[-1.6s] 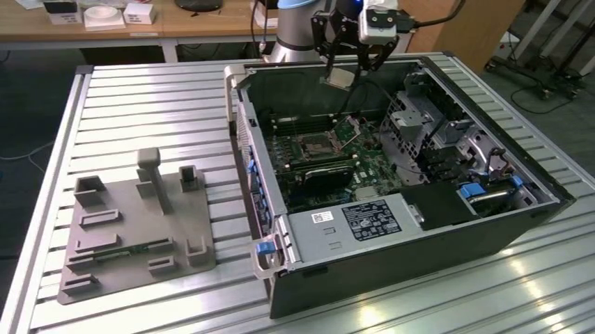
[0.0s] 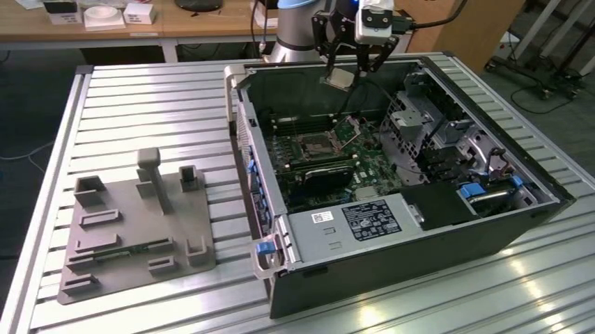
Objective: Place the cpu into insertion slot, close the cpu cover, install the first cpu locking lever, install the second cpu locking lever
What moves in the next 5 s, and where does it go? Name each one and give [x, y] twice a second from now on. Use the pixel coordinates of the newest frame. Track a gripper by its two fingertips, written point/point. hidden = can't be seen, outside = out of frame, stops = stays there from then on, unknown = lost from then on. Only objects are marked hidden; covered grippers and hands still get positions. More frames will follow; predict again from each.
silver CPU chip: [340, 79] [340, 79] [340, 79] [340, 80] [339, 80] [339, 80] [338, 81] [335, 83] [334, 86] stops
gripper: [353, 90]/[332, 81] [353, 90]/[332, 81] [353, 90]/[332, 81] [353, 90]/[332, 81] [353, 91]/[332, 81] [354, 92]/[333, 81] [351, 92]/[331, 82] [349, 94]/[329, 84] [348, 98]/[328, 86] [347, 101]/[328, 89] [346, 104]/[328, 92]

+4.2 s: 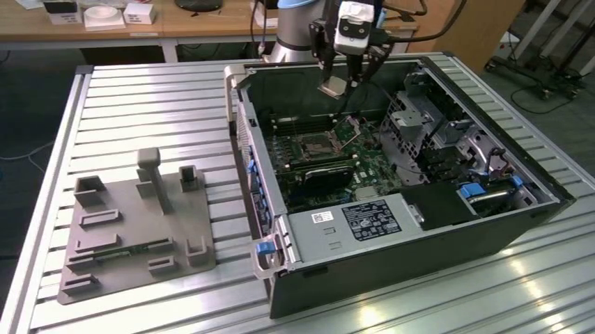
silver CPU chip: [334, 87] [333, 89] [333, 91] [332, 93] [332, 93] [331, 94] [331, 95] stops
gripper: [347, 99]/[328, 87] [346, 102]/[328, 90] [346, 105]/[328, 92] [346, 105]/[328, 92] [346, 105]/[328, 92] [345, 105]/[328, 93] [345, 107]/[328, 94] [344, 109]/[327, 96] stops

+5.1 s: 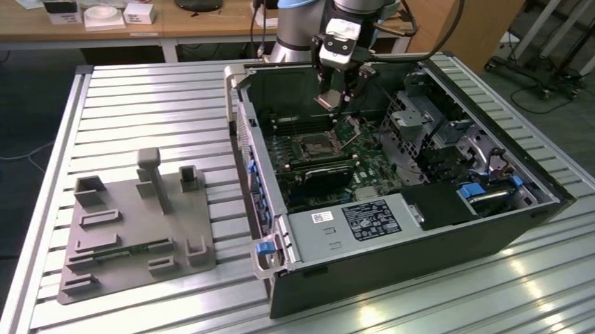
silver CPU chip: [329, 99] [329, 101] [328, 103] [328, 105] [327, 107] [326, 109] [324, 112] stops
gripper: [342, 112]/[327, 99] [342, 113]/[326, 100] [341, 114]/[326, 101] [340, 117]/[326, 103] [338, 119]/[325, 105] [336, 122]/[324, 108] [334, 124]/[322, 110] [332, 127]/[321, 112] stops

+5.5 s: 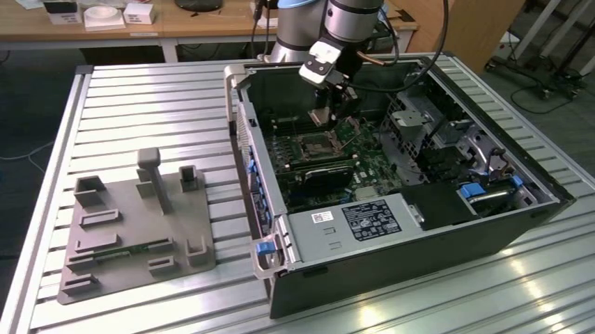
silver CPU chip: [322, 115] [322, 116] [321, 119] [320, 123] [320, 126] [319, 129] [319, 132] [318, 135] stops
gripper: [331, 129]/[322, 114] [331, 129]/[321, 115] [330, 133]/[321, 118] [329, 135]/[321, 121] [329, 138]/[320, 124] [328, 142]/[320, 127] [326, 147]/[320, 132] stops

